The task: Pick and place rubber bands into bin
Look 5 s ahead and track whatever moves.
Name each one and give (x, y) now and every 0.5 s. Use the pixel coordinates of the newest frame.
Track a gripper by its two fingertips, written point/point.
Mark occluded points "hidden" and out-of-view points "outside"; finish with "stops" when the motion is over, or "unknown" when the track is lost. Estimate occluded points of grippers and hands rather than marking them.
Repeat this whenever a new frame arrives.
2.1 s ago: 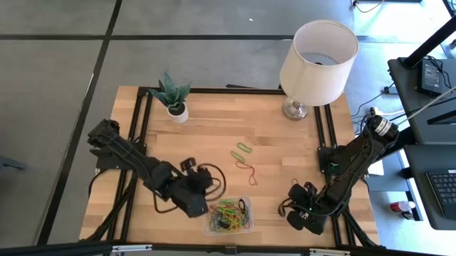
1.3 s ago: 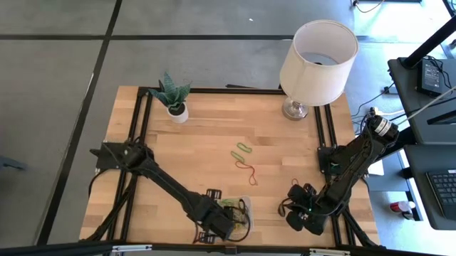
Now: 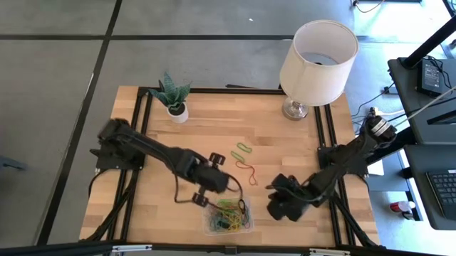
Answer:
green rubber band: (244, 147) (244, 147) hidden hidden hidden hidden (226, 211) (225, 211) (226, 208) stops
robot's left gripper: (219, 184)/(219, 184) (196, 169)/(196, 169) (186, 164)/(186, 164) (184, 166)/(184, 166) (184, 165)/(184, 165) (184, 164)/(184, 164) (185, 164)/(185, 164) (186, 160)/(186, 160) stops
robot's right gripper: (269, 199)/(269, 199) (244, 170)/(244, 170) (242, 151)/(246, 148) (244, 152)/(248, 150) (246, 159)/(246, 159) (238, 201)/(238, 201) (236, 217)/(237, 216) (235, 215)/(240, 210) (235, 203)/(236, 202) (266, 199)/(266, 199) (285, 216)/(285, 216)

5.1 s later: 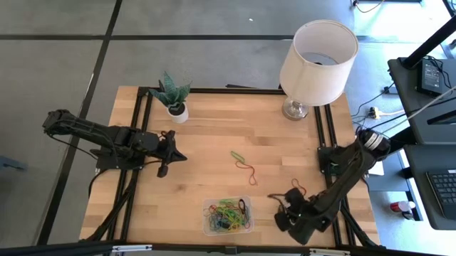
black rubber band: (281, 210) hidden hidden hidden hidden hidden hidden (223, 209) stops
robot's left gripper: (187, 160)/(187, 160) (187, 159)/(187, 159) (188, 157)/(188, 158) (188, 157)/(188, 158) (187, 157)/(187, 158) (187, 157)/(187, 158) (187, 157)/(187, 158) (190, 159)/(190, 159) (212, 161)/(212, 162) (244, 152)/(245, 159) (239, 151)/(241, 157)
robot's right gripper: (288, 214)/(289, 213) (285, 209)/(290, 207) (284, 211)/(284, 210) (276, 202)/(276, 202) (236, 205)/(236, 205) (225, 213)/(226, 212) (226, 218)/(230, 214) (244, 193)/(244, 193) (267, 184)/(267, 184) (280, 179)/(280, 179) (282, 181)/(282, 181)

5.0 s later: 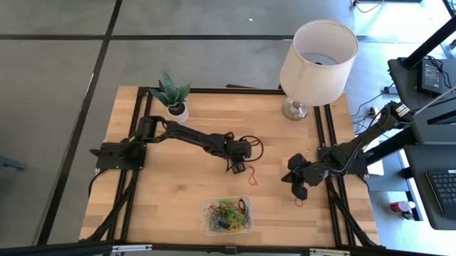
green rubber band: hidden hidden hidden (224, 201) (225, 206) (226, 213) stops
robot's left gripper: (239, 151)/(241, 157) (238, 159)/(238, 159) (238, 173)/(238, 173) (222, 196)/(222, 196) (222, 197)/(222, 197) (221, 213)/(221, 213) (219, 221)/(219, 221) (221, 219)/(222, 225) (223, 206)/(223, 209) (211, 185)/(211, 185) (190, 172)/(190, 172)
robot's right gripper: (282, 181)/(282, 181) (283, 181)/(283, 181) (284, 180)/(284, 180) (284, 180)/(284, 180) (284, 180)/(284, 180) (284, 180)/(284, 180) (286, 179)/(286, 179) (286, 179)/(286, 179) (285, 180)/(285, 180) (286, 179)/(286, 179) (299, 186)/(300, 184)

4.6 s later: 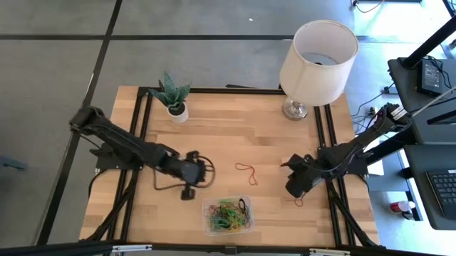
red rubber band: (299, 193) (299, 193) (299, 193) hidden hidden hidden hidden hidden (237, 210) stops
robot's left gripper: (206, 182)/(206, 182) (188, 169)/(188, 169) (178, 156)/(178, 156) (177, 156)/(177, 156) (179, 162)/(179, 162) (178, 164)/(178, 164) (177, 166)/(177, 166) (177, 167)/(177, 167) (177, 166)/(177, 166) (179, 161)/(179, 161) (186, 150)/(186, 150)
robot's right gripper: (288, 179)/(288, 179) (299, 186)/(301, 184) (298, 186)/(299, 186) (281, 182)/(281, 182) (245, 195)/(245, 195) (244, 212)/(244, 212) (234, 215)/(235, 214) (236, 215)/(238, 210) (251, 190)/(251, 189) (259, 178)/(259, 178) (251, 171)/(252, 170)

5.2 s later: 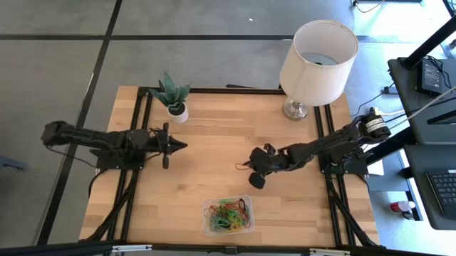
robot's left gripper: (188, 146)/(188, 146) (183, 136)/(183, 136) stops
robot's right gripper: (249, 168)/(250, 167) (249, 169)/(250, 169) (250, 171)/(250, 170) (251, 166)/(251, 166) (248, 168)/(249, 162) (248, 169)/(248, 167) (246, 163)/(246, 163) (225, 190)/(225, 190) (217, 214)/(217, 214) (216, 230)/(216, 230) (220, 220)/(221, 218)

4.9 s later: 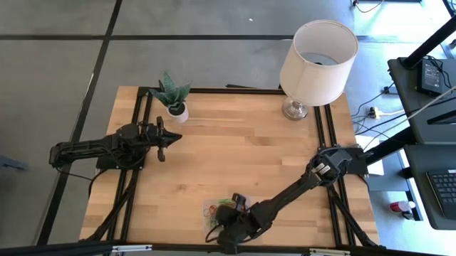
robot's right gripper: (220, 218)/(220, 217) (220, 223)/(223, 215) (234, 196)/(234, 196) (249, 183)/(249, 183) (279, 176)/(279, 176) (285, 166)/(285, 166) (287, 157)/(287, 157) stops

